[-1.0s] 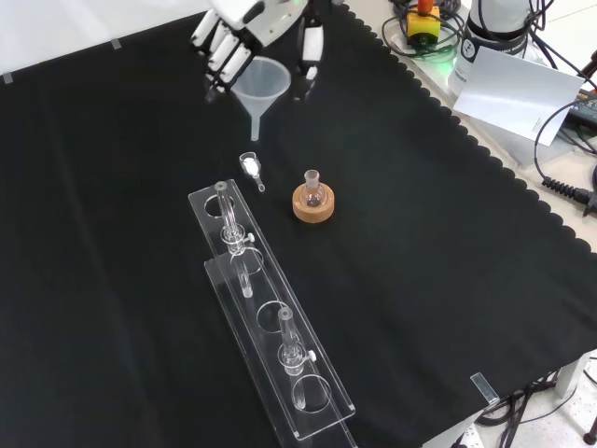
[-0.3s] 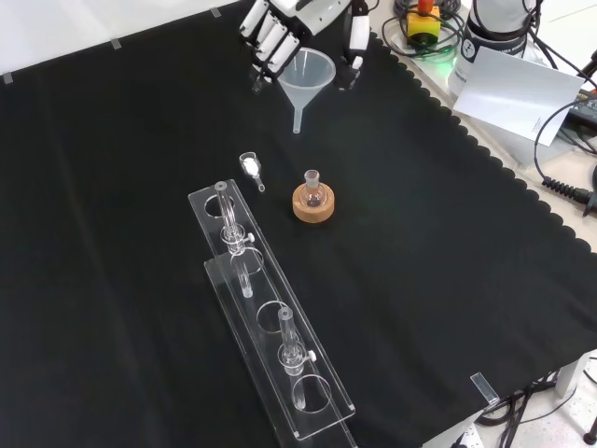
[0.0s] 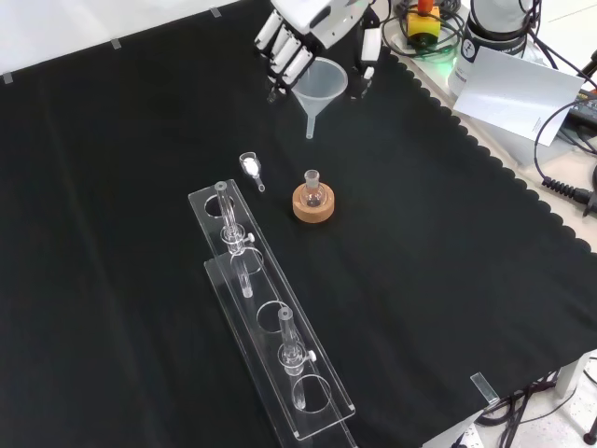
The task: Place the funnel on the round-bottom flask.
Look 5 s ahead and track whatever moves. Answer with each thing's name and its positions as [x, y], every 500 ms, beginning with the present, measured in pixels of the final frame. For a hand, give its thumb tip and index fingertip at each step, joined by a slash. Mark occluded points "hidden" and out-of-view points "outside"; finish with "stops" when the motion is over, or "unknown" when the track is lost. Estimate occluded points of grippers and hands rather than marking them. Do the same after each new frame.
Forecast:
translucent plastic funnel: [317, 90] [321, 91] [320, 95] [317, 104] [313, 112] [310, 121] [308, 129] [308, 133] [309, 136] [311, 140] [313, 144]
white five-fingered robot hand: [356, 95]/[271, 98] [356, 98]/[277, 100] [355, 102]/[277, 105] [351, 110]/[275, 113] [347, 118]/[272, 122] [343, 127]/[270, 131] [340, 135]/[267, 140] [340, 139]/[267, 145] [341, 142]/[269, 149] [344, 146]/[271, 153] [346, 150]/[273, 157]

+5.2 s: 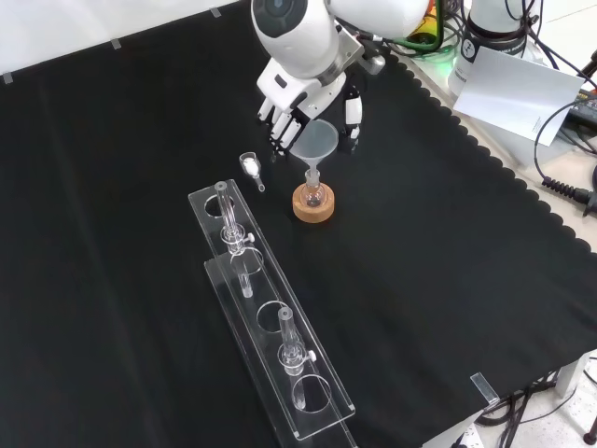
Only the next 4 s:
translucent plastic funnel: [313, 146] [313, 149] [313, 148] [313, 147] [313, 149] [312, 153] [310, 156] stops
white five-fingered robot hand: [347, 151]/[274, 159] [346, 155]/[273, 165] [345, 154]/[273, 164] [345, 153]/[274, 161] [346, 154]/[274, 163] [344, 157]/[273, 168] [343, 157]/[270, 169] [342, 150]/[267, 160] [343, 142]/[267, 147]

